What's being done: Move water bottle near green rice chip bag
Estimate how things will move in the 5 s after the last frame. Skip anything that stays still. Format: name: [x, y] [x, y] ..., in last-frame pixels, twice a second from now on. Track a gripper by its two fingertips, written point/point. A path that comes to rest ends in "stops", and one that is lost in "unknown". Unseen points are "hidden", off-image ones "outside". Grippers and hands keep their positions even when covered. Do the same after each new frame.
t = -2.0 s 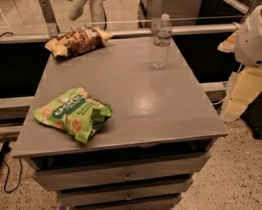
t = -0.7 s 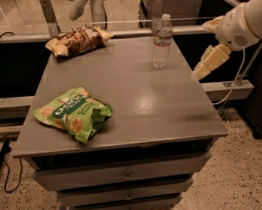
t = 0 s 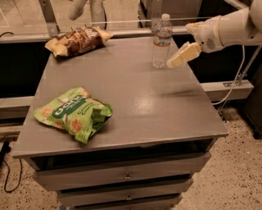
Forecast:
clear plastic water bottle: [162, 42] [162, 42] [162, 42] [160, 43] [165, 36] [164, 36] [159, 38] [153, 41] [144, 51] [134, 63] [125, 74]
robot gripper with yellow fingers: [169, 65]/[186, 27] [154, 62]/[177, 28] [149, 58]/[169, 30] [150, 50]/[162, 35] [155, 41]/[165, 32] [154, 41]/[163, 32] [149, 44]/[159, 33] [143, 48]/[152, 36] [134, 58]/[143, 45] [124, 70]/[133, 56] [114, 80]/[124, 65]

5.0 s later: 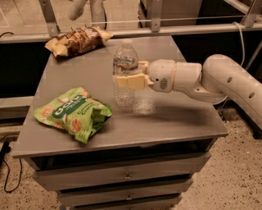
clear plastic water bottle: [125, 74] [120, 80] [116, 82] [108, 80] [94, 65] [87, 50] stops
robot gripper with yellow fingers: [114, 80]/[124, 65] [109, 88]/[118, 72] [105, 92]/[114, 75] [108, 105]/[118, 73] [111, 114]/[120, 74] [109, 114]/[117, 73] [108, 110]/[115, 69] [109, 97]/[120, 57] [106, 86]/[124, 49] [100, 76]/[125, 43] [88, 75]/[116, 43]

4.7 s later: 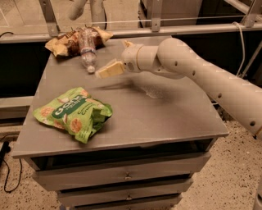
clear plastic water bottle: [87, 50] [87, 50] [87, 50] [85, 50] [81, 50] [86, 41] [91, 32] [103, 27] [116, 30] [127, 47] [136, 62]
robot gripper with yellow fingers: [96, 75]/[123, 42] [84, 75]/[112, 43] [75, 75]/[104, 44] [70, 72]/[95, 46] [72, 63]/[85, 50] [79, 54]/[91, 42] [87, 45]/[98, 35] [103, 41]/[113, 28] [121, 46]/[129, 29] [135, 61]/[139, 42] [146, 74]/[146, 54]

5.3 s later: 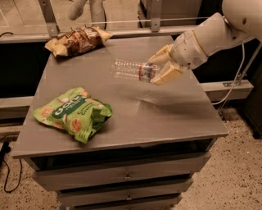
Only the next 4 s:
clear plastic water bottle: [140, 71] [142, 83] [142, 93] [141, 101] [140, 106] [139, 108] [141, 105] [141, 105] [140, 107]
robot gripper with yellow fingers: [151, 82]/[149, 61] [156, 92]/[150, 72] [157, 102]/[149, 81] [161, 112]/[145, 82] [172, 123]/[139, 71] [170, 121]/[141, 67] [169, 110]/[147, 53] [167, 78]/[156, 21] [167, 55]/[163, 0]

